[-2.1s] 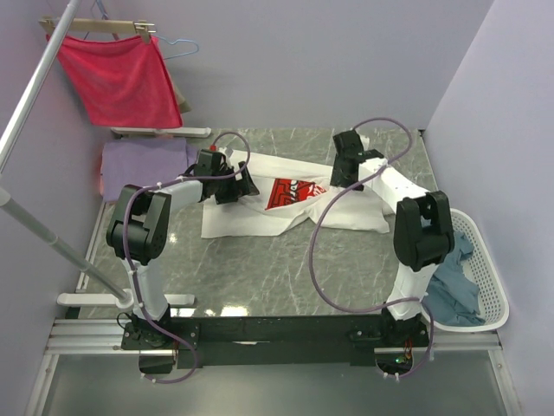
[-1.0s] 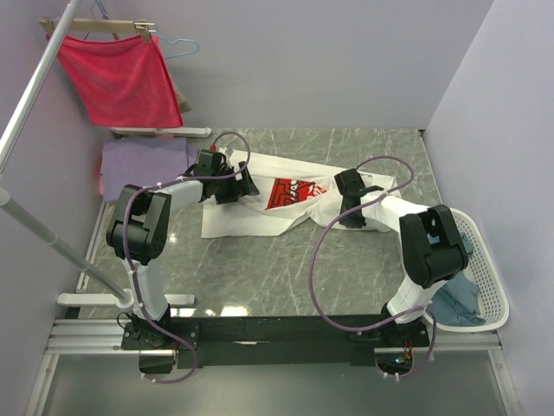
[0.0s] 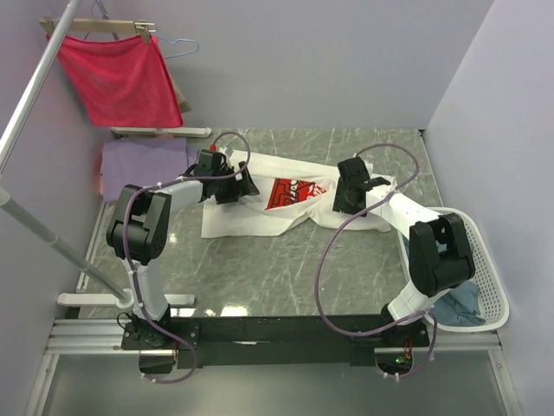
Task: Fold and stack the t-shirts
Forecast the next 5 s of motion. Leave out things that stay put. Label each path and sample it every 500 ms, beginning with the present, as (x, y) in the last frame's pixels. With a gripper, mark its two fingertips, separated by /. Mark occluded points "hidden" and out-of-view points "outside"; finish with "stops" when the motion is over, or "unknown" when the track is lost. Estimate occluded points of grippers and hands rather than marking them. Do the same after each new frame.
robot's right gripper: (339, 210)/(354, 212) (339, 223)/(356, 226) (347, 222)/(347, 222) (337, 211)/(351, 214) (312, 221)/(330, 220) (315, 230)/(332, 226) (332, 225)/(332, 225) (327, 201)/(327, 201) (314, 176)/(332, 170) (346, 194)/(368, 199) (342, 229)/(363, 237)

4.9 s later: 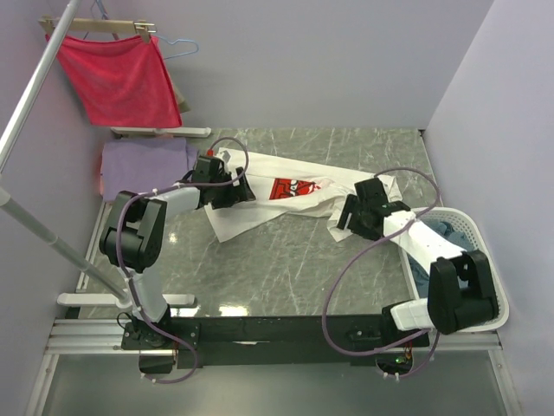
white t-shirt with red print: (299, 192) (298, 192) (298, 192) (298, 192) (298, 193) (297, 197) (299, 199) (299, 199) (299, 206) (299, 218) (300, 220)
robot's left gripper: (232, 204)/(254, 198) (228, 207)/(251, 201) (228, 208)/(251, 201) (227, 208)/(250, 201) (226, 208)/(250, 201) (215, 212)/(240, 206) (201, 229)/(228, 221) (204, 243)/(217, 237) (206, 233)/(206, 233) (198, 228)/(198, 228) (199, 238)/(200, 238)
robot's right gripper: (342, 227)/(363, 235) (347, 233)/(363, 243) (357, 235)/(369, 243) (351, 227)/(359, 234) (353, 225)/(353, 225) (368, 238)/(368, 238) (368, 237)/(368, 237) (367, 235)/(367, 235) (371, 230)/(371, 230) (353, 281)/(353, 281) (349, 282)/(349, 282)

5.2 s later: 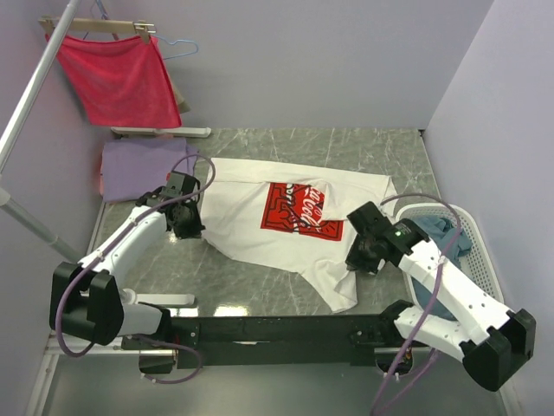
white t-shirt with red print: (300, 220) (300, 215) (299, 211) (299, 204) (299, 202) stops
robot's left gripper: (199, 235)/(199, 235) (192, 219)/(192, 219) (201, 206)/(201, 206) (208, 196)/(208, 196) (200, 193)/(202, 192) (194, 191)/(220, 186) (211, 222)/(236, 216) (207, 213)/(233, 206) (210, 207)/(235, 201) (204, 207)/(230, 203) (202, 205)/(229, 202)
robot's right gripper: (350, 267)/(350, 267) (374, 247)/(374, 247) (375, 239)/(375, 239) (381, 220)/(381, 220) (388, 213)/(388, 213) (386, 194)/(397, 198) (351, 223)/(361, 227) (352, 230)/(362, 233) (352, 234)/(362, 237) (367, 229)/(377, 232) (373, 208)/(384, 211)

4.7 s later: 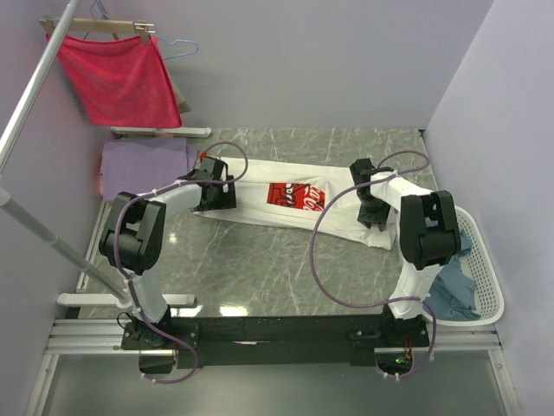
white t-shirt with red print: (297, 199) (296, 199) (296, 199) (292, 196) (287, 195) stops
robot's left gripper: (203, 209)/(230, 206) (208, 189)/(235, 186) (224, 192)/(249, 189) (221, 189)/(245, 183) (210, 194)/(234, 185) (206, 190)/(231, 181) (204, 219)/(229, 209) (205, 216)/(230, 207) stops
robot's right gripper: (372, 227)/(382, 229) (367, 205)/(378, 208) (352, 202)/(362, 205) (340, 180)/(351, 183) (332, 173)/(344, 176) (350, 141)/(366, 146) (351, 196)/(366, 201) (349, 224)/(363, 230) (348, 223)/(360, 228) stops

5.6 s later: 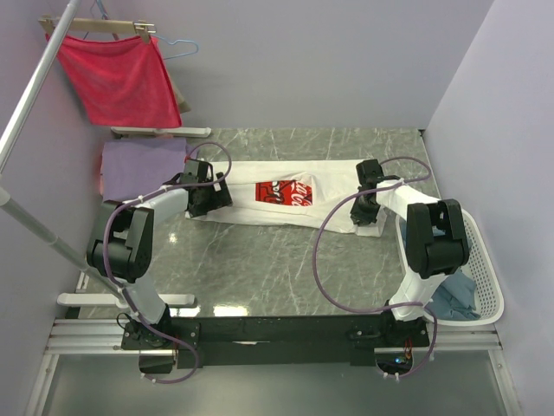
white t-shirt with red print: (287, 195) (287, 195) (287, 195) (287, 195) (287, 195) (287, 194) (287, 193) (287, 194) (287, 194) (287, 197) (292, 208)
robot's left gripper: (207, 212)/(231, 204) (207, 212)/(232, 203) (207, 212)/(232, 203) (207, 212)/(232, 203) (207, 211)/(231, 203) (207, 211)/(231, 202) (207, 211)/(231, 202) (205, 210)/(230, 202) (221, 163)/(245, 156) (225, 184)/(247, 177) (241, 227)/(265, 221)
robot's right gripper: (357, 223)/(359, 224) (357, 222)/(360, 223) (357, 218)/(361, 220) (358, 216)/(358, 216) (351, 180)/(351, 180) (334, 172)/(334, 172) (329, 159)/(329, 159) (332, 173)/(351, 177) (336, 188)/(355, 193) (336, 186)/(354, 191) (322, 174)/(343, 177)

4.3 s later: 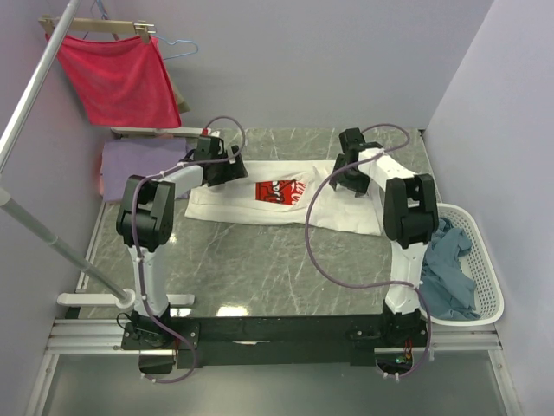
white t-shirt with red print: (287, 194) (289, 202) (302, 227) (300, 235) (299, 237) (299, 236) (278, 212) (270, 204) stops
robot's left gripper: (225, 182)/(247, 175) (230, 209)/(253, 203) (270, 273)/(294, 275) (275, 185)/(302, 188) (325, 179)/(340, 183) (319, 184)/(336, 186) (263, 153)/(279, 148) (252, 153)/(270, 148) (244, 190)/(266, 187) (242, 234)/(266, 230) (241, 245)/(266, 241)
robot's right gripper: (337, 189)/(355, 195) (328, 172)/(347, 177) (313, 181)/(334, 182) (349, 137)/(376, 143) (355, 188)/(381, 197) (348, 196)/(373, 205) (332, 207)/(357, 214) (298, 221)/(319, 223) (290, 235)/(303, 235) (286, 257)/(297, 257) (290, 262)/(290, 262)

